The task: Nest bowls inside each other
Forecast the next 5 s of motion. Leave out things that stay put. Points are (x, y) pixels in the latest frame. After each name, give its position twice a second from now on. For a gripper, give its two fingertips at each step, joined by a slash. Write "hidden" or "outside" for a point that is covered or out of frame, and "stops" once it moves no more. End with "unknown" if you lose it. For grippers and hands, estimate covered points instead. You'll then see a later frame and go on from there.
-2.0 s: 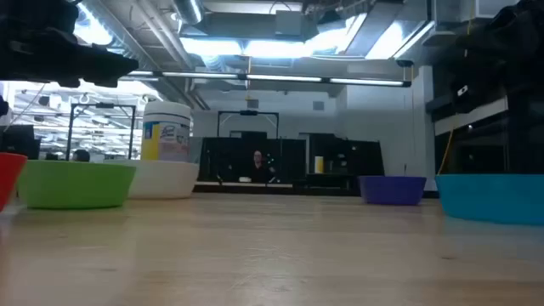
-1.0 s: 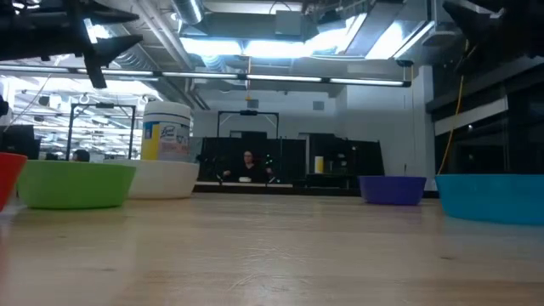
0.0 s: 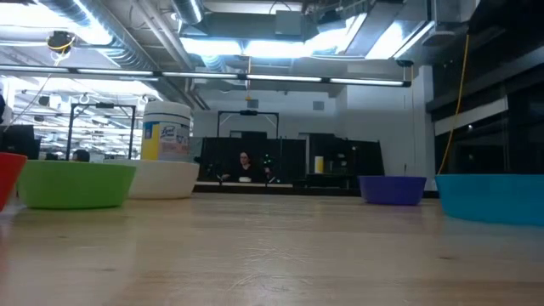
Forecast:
purple bowl: (392, 190) (392, 190) (392, 190) (392, 190) (392, 190) (397, 184) (295, 105) (282, 89) (269, 73) (271, 77) (272, 55)
robot's left gripper: outside outside outside outside outside outside outside outside outside (198, 10)/(201, 7) (228, 13)/(233, 9)
robot's right gripper: (472, 31)/(472, 36) (423, 100)/(425, 106) (400, 143)/(404, 148) (395, 160)/(400, 166) (402, 175)/(409, 180) (402, 196)/(403, 197) (296, 122)/(296, 123) (225, 118)/(225, 118) (226, 85)/(226, 85) (279, 78)/(279, 78) (281, 42)/(281, 42)

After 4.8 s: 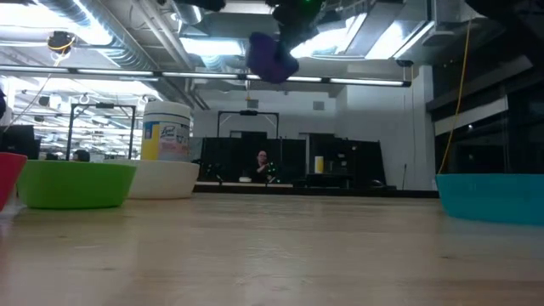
purple bowl: (271, 59) (274, 49) (269, 49) (263, 51) (244, 55) (213, 60) (183, 66) (146, 60) (144, 112) (151, 132) (157, 147)
robot's left gripper: (221, 11)/(225, 7) (243, 21)/(253, 12) (249, 26)/(260, 17) (243, 36)/(254, 30) (241, 38)/(242, 38) (233, 51)/(233, 51) (168, 56)/(168, 56) (130, 53)/(130, 53) (137, 109)/(137, 109) (135, 125)/(135, 125) (143, 140)/(143, 140)
robot's right gripper: (279, 60)/(279, 60) (278, 45)/(278, 45) (272, 53)/(272, 53) (266, 49)/(266, 49) (264, 42)/(264, 42) outside outside outside outside outside outside

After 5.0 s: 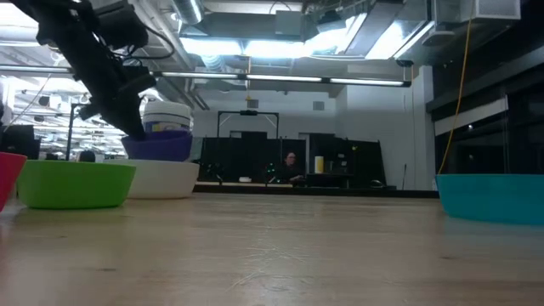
purple bowl: (157, 147) (151, 157) hidden hidden hidden hidden hidden hidden hidden hidden hidden
teal bowl: (499, 198) (499, 198) (499, 198) (499, 198) (499, 198) (499, 198) (499, 190) (500, 181) (509, 190) (515, 198) (476, 166)
robot's left gripper: (143, 140)/(143, 140) (137, 149)/(137, 149) (142, 149)/(147, 147) (190, 62)/(193, 54) outside outside outside outside outside outside outside
robot's right gripper: outside outside outside outside outside (470, 105)/(465, 116) (486, 160)/(481, 171) (477, 179)/(475, 187) (462, 162)/(461, 174) (486, 174)/(482, 183) (494, 187)/(495, 196)

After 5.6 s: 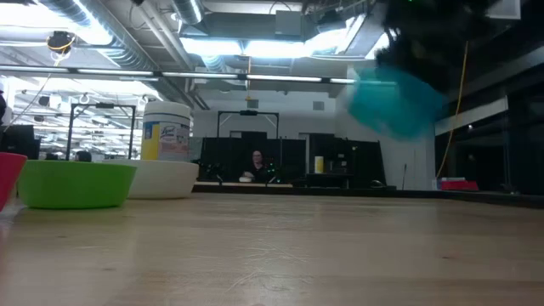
teal bowl: (397, 103) (297, 91) (267, 69) (264, 66) (262, 62) (226, 59) (182, 57) (159, 79) (150, 117) (150, 139) (154, 150)
robot's left gripper: outside (208, 39)/(214, 32) (233, 35)/(238, 30) (241, 48)/(251, 41) (239, 54)/(239, 54) (233, 51)/(233, 51) (180, 61)/(180, 61) (132, 70)/(132, 70) (133, 117)/(133, 117) (143, 136)/(144, 136) (143, 151)/(143, 151)
robot's right gripper: (394, 128)/(394, 128) (299, 93)/(299, 93) (278, 69)/(278, 69) (277, 68)/(277, 68) (271, 60)/(271, 60) outside outside outside outside outside outside

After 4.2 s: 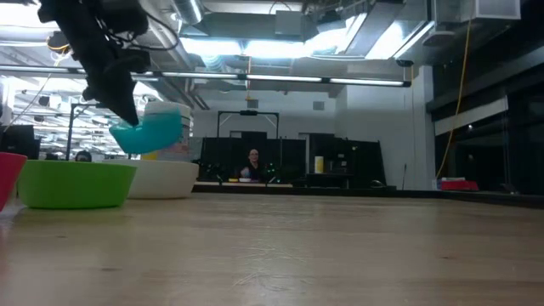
teal bowl: (147, 133) (152, 144) (156, 155) (158, 159) (158, 160) (158, 163) hidden hidden hidden hidden hidden
robot's left gripper: (135, 124)/(135, 124) (145, 144)/(145, 144) (146, 150)/(148, 149) (164, 95)/(168, 91) (148, 137)/(150, 136) (153, 153)/(153, 153) (169, 130)/(170, 128) (127, 45)/(127, 41) (5, 46)/(1, 40) (36, 99)/(33, 89) (61, 135)/(61, 126)

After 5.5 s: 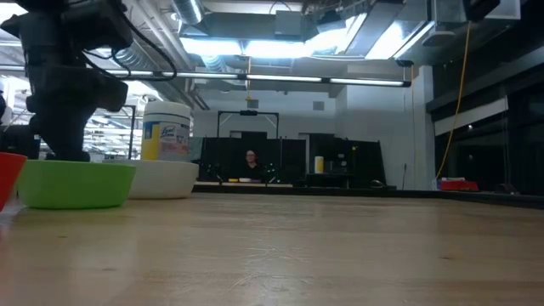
green bowl: (76, 184) (77, 185) (164, 142) (162, 152) (160, 161) (158, 171) stops
robot's left gripper: (73, 168)/(76, 165) (74, 189)/(75, 188) (146, 148)/(147, 148) (169, 134)/(169, 134) (137, 147)/(137, 147) (140, 147)/(149, 145) (157, 108)/(161, 103) (43, 101)/(41, 92) outside outside (17, 176)/outside

